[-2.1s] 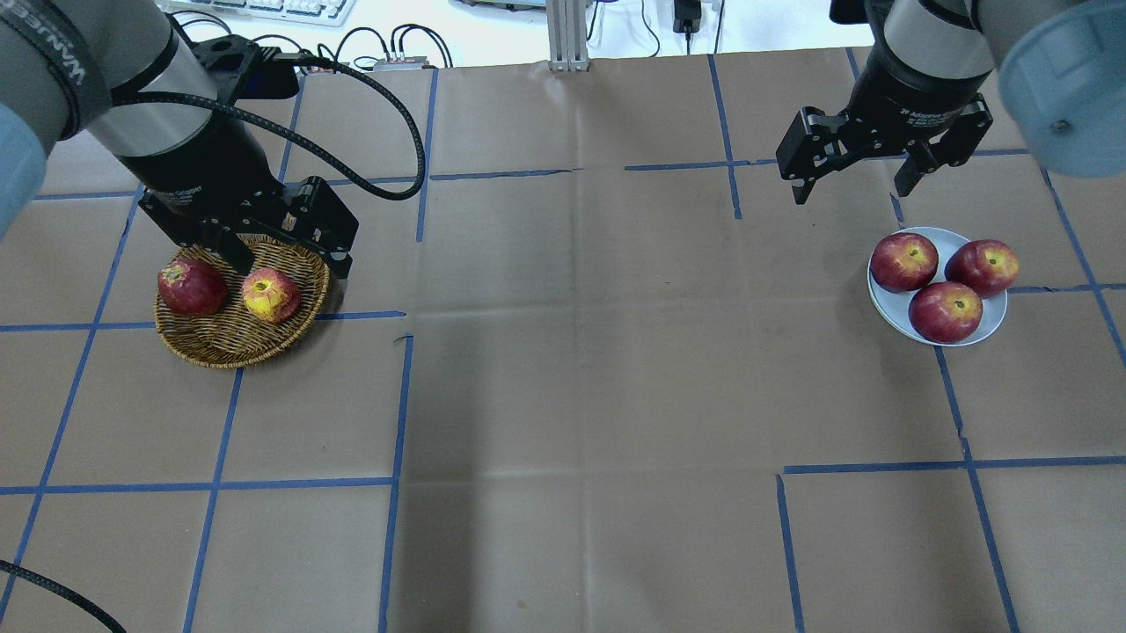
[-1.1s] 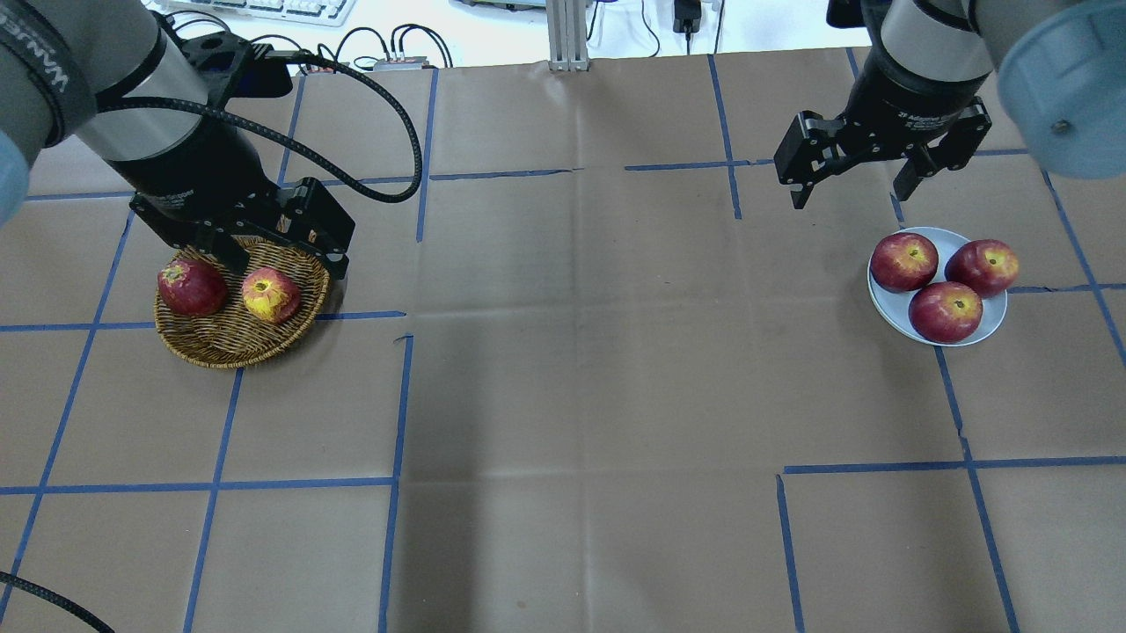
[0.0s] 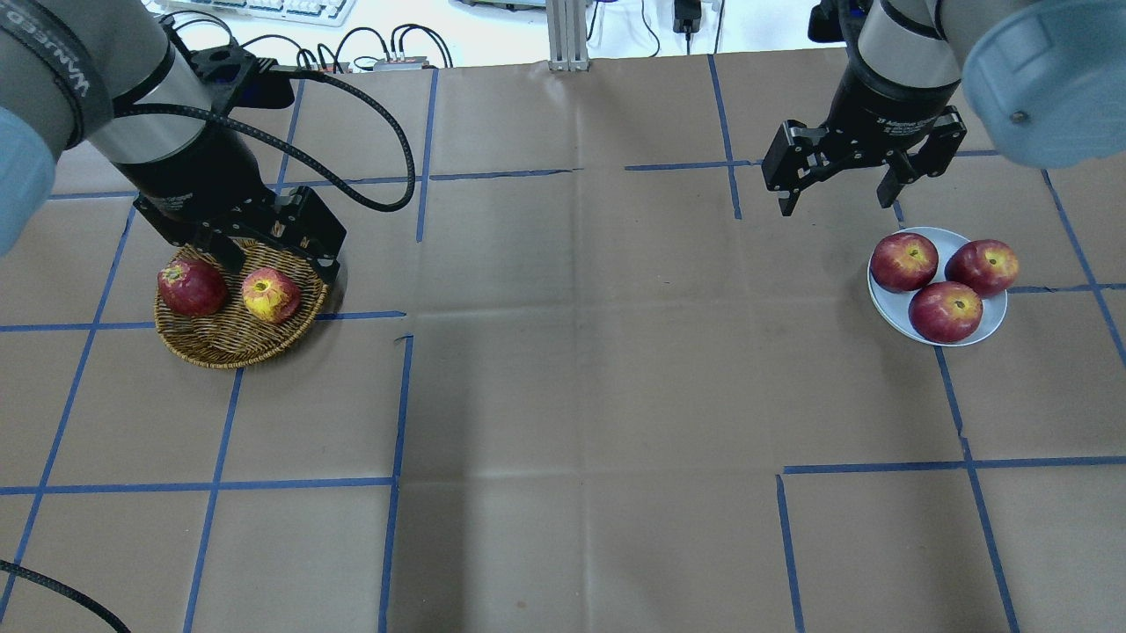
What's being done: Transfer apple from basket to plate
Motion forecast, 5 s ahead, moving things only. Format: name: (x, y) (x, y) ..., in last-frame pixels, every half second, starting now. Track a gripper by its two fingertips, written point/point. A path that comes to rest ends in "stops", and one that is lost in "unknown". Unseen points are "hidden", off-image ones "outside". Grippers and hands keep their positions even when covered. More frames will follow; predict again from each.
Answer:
yellow-red apple: (269, 294) (269, 294) (269, 294) (269, 294) (261, 286) (248, 275) (335, 273) (456, 274) (549, 276) (561, 282) (573, 289)
robot's left gripper: (243, 267)/(329, 275) (211, 280)/(283, 290) (219, 275)/(279, 289) (234, 277)/(289, 290) (242, 293)/(293, 304) (242, 291)/(276, 299) (261, 244)/(300, 252) (423, 265)/(462, 268) (543, 286)/(579, 288) (557, 301)/(594, 303) (550, 296)/(604, 299)

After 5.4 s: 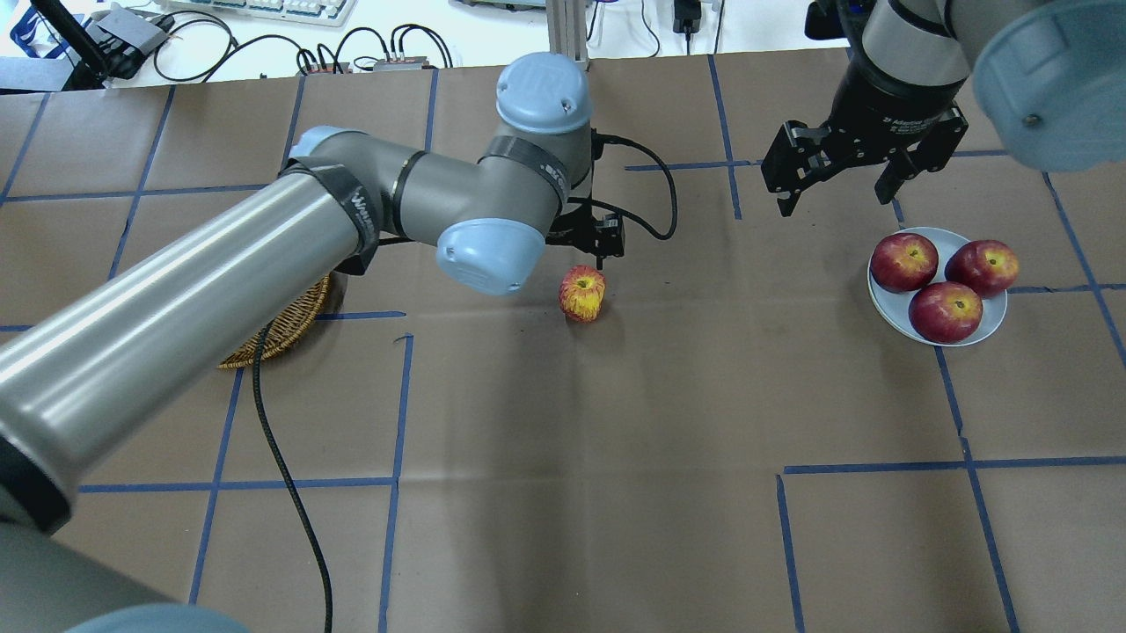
yellow-red apple: (582, 294) (582, 294) (582, 294) (582, 294) (582, 294) (582, 294) (582, 294) (583, 292) (593, 279) (648, 241) (815, 229)
robot's left gripper: (525, 257)/(591, 261) (421, 228)/(495, 232) (275, 229)/(361, 230) (202, 244)/(293, 245) (171, 252)/(266, 253) stops
robot's right gripper: (787, 207)/(876, 197) (785, 208)/(875, 199) (747, 213)/(836, 205) (669, 222)/(751, 216) (586, 243)/(659, 238) (552, 272)/(616, 267) (547, 288)/(608, 282) (554, 299)/(611, 293) (566, 285)/(602, 282) (624, 239)/(663, 235) (784, 233)/(826, 223)

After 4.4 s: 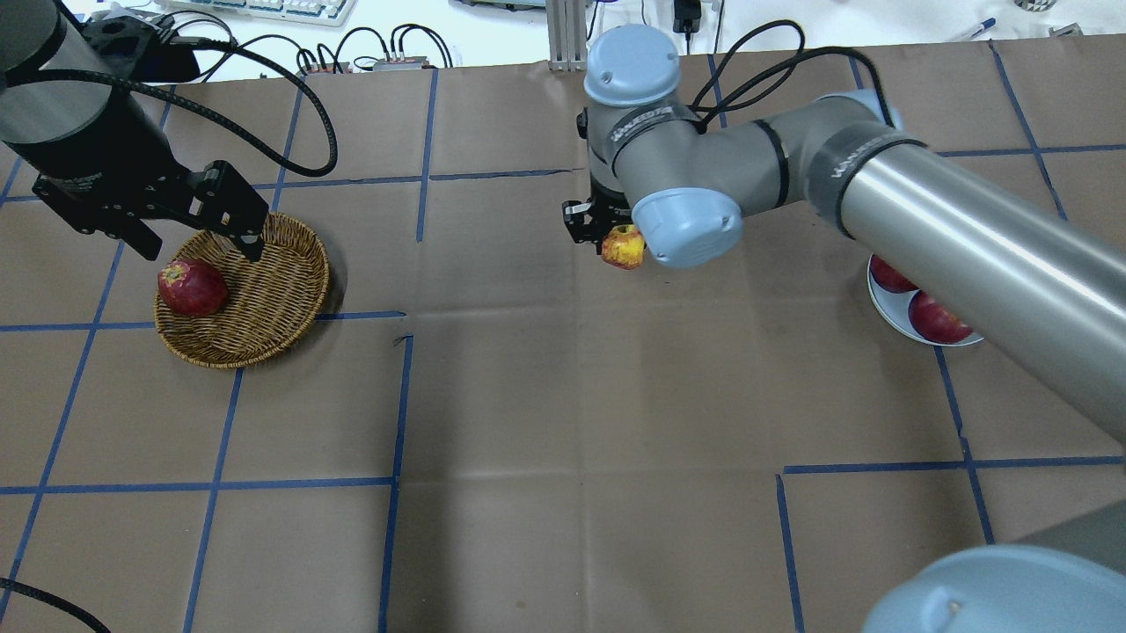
yellow-red apple: (623, 243) (790, 231) (923, 236) (980, 246) (983, 251) (985, 254) (985, 257) (973, 255) stops
robot's left gripper: (161, 252)/(255, 253) (165, 253)/(259, 253) (170, 254)/(262, 254) (177, 253)/(270, 254) (216, 253)/(307, 256) (242, 257)/(335, 261) (249, 267)/(340, 271) (247, 265)/(338, 270) stops
robot's right gripper: (605, 246)/(644, 243) (758, 230)/(800, 222) (905, 244)/(945, 231) (952, 254)/(988, 240) (950, 260)/(985, 246) (961, 262)/(997, 249) (953, 258)/(990, 246) (944, 250)/(1001, 230) (937, 213)/(1003, 187) (856, 224)/(937, 209) (787, 248)/(876, 233)

